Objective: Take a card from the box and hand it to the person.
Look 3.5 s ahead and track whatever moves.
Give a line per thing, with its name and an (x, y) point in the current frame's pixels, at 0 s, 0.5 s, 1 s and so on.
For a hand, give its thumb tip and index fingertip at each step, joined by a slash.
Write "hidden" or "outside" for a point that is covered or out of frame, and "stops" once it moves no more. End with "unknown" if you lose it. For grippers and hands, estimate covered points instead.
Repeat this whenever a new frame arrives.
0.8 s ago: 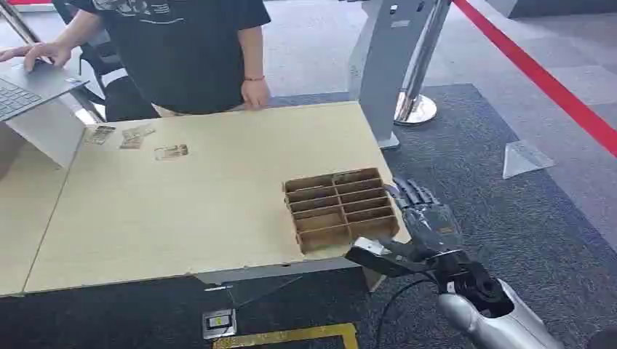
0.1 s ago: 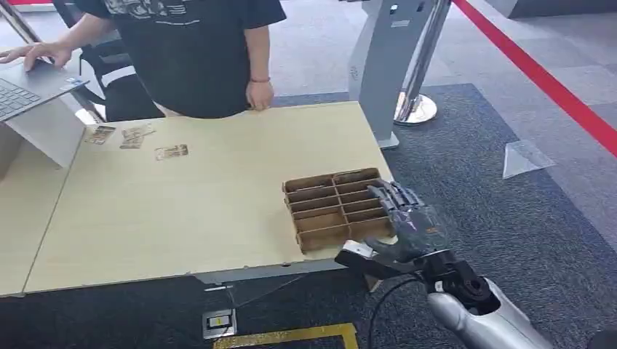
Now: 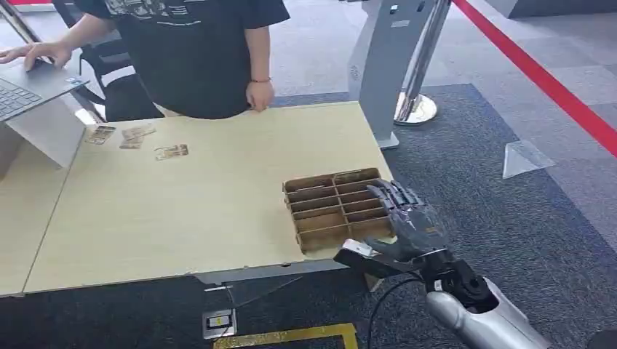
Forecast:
small printed card: hidden hidden (366, 225) (366, 222) (358, 207) (360, 183) (378, 159) (303, 131)
five-fingered robot hand: (364, 240)/(367, 186) (364, 239)/(365, 190) (371, 229)/(371, 208) (372, 224)/(370, 213) (363, 211)/(362, 199) (371, 186)/(366, 176) (387, 164)/(390, 155) (370, 166)/(388, 130)
human hand on the right: (248, 102)/(256, 110) (247, 106)/(255, 112) (247, 107)/(255, 113) (248, 107)/(255, 113) (249, 107)/(255, 114) (296, 119)/(296, 128) (378, 143)/(362, 154) (316, 128)/(305, 137)

